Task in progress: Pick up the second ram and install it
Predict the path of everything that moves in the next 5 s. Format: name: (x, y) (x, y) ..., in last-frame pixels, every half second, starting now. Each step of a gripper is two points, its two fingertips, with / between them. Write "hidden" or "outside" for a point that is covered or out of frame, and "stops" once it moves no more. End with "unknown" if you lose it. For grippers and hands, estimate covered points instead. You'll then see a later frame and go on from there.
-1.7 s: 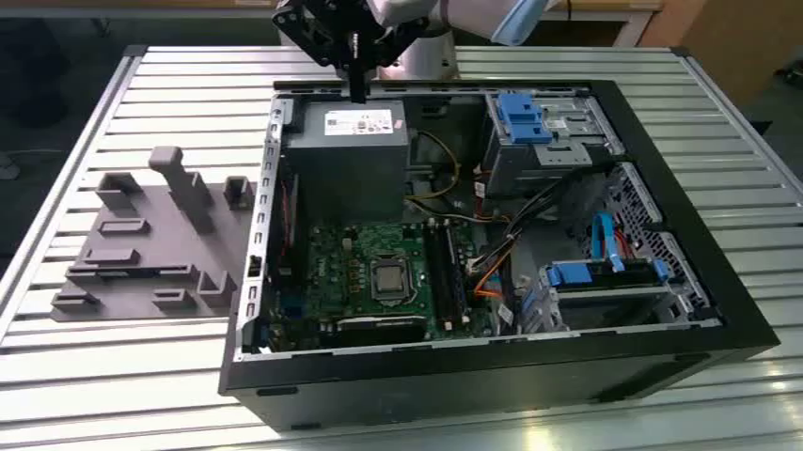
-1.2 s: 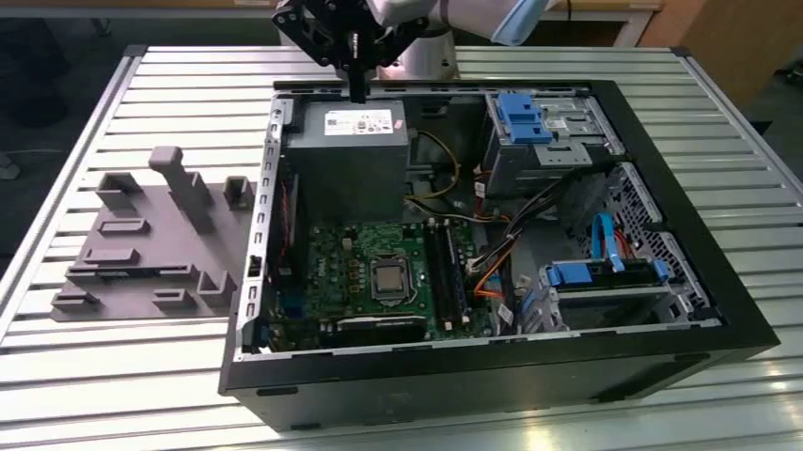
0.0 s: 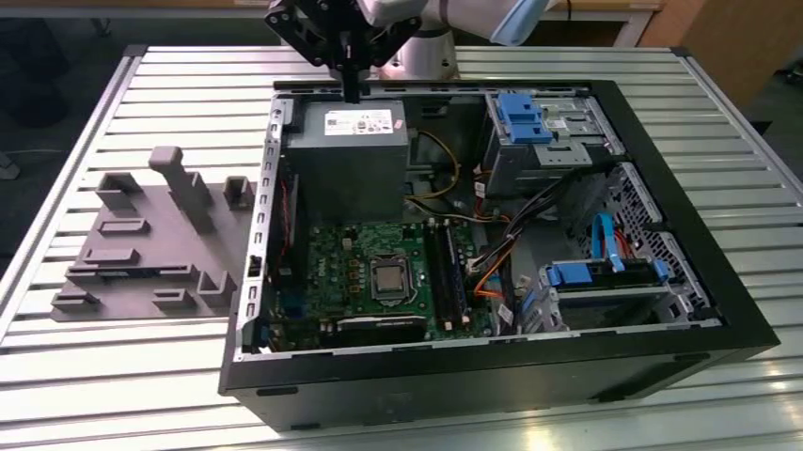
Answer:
gripper: (355, 102)/(354, 102) (350, 102)/(349, 102) (347, 102)/(347, 102) (344, 102)/(344, 102) (342, 103)/(341, 103) (340, 103)/(340, 103) (338, 103)/(338, 103) (336, 103)/(335, 103) (334, 103)/(333, 103) stops

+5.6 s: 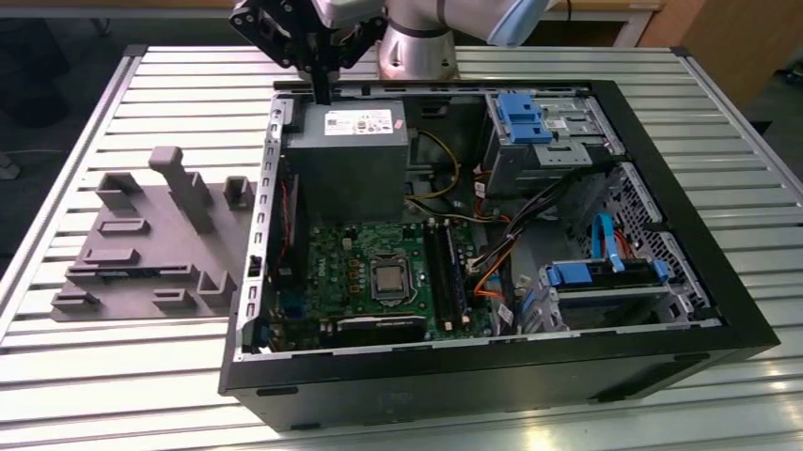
gripper: (327, 104)/(326, 104) (325, 104)/(324, 104) (323, 104)/(322, 104) (321, 104)/(320, 104) (319, 104)/(318, 104) (317, 105)/(316, 105) (314, 105)/(314, 105) (312, 105)/(312, 105) (309, 105)/(309, 105) (304, 105)/(304, 105) (298, 106)/(297, 106)

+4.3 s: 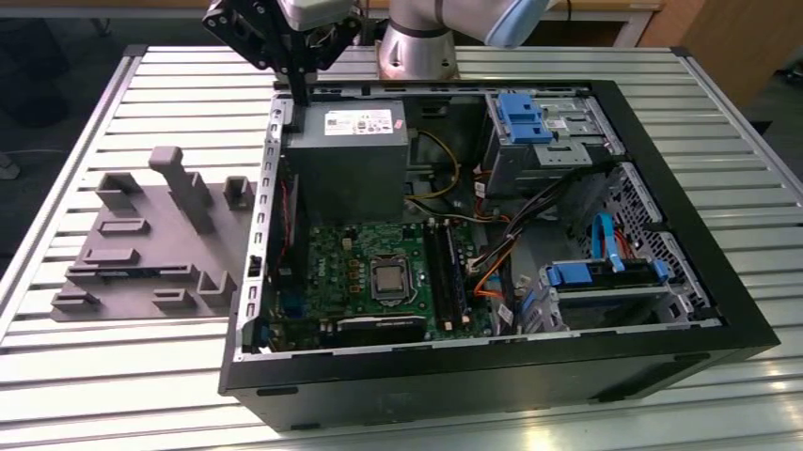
gripper: (306, 105)/(306, 105) (301, 105)/(300, 105) (293, 106)/(293, 106) (285, 106)/(285, 106) (278, 106)/(277, 106) (271, 106)/(270, 106) (263, 107)/(263, 107) (256, 107)/(256, 107) (249, 107)/(248, 107) (242, 107)/(241, 107) (234, 108)/(234, 108)

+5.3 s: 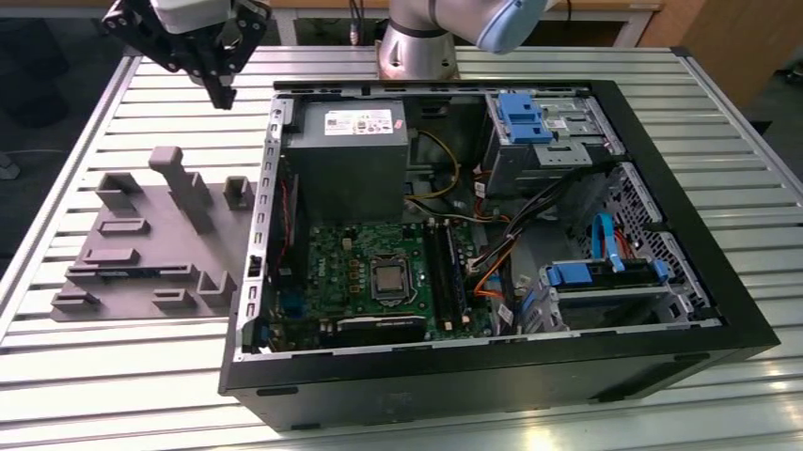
gripper: (229, 108)/(229, 108) (221, 108)/(220, 108) (212, 109)/(212, 109) (201, 109)/(201, 109) (191, 109)/(191, 109) (181, 110)/(181, 110) (172, 110)/(171, 110) (161, 111)/(160, 111) (150, 111)/(150, 111) (139, 112)/(139, 112) (127, 112)/(127, 112)

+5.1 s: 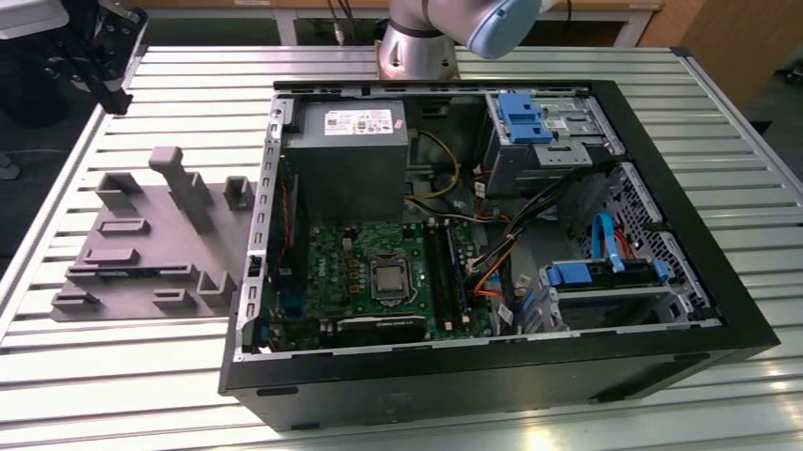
gripper: (125, 113)/(124, 113) (113, 113)/(112, 113) (99, 114)/(98, 114) (87, 114)/(86, 114) stops

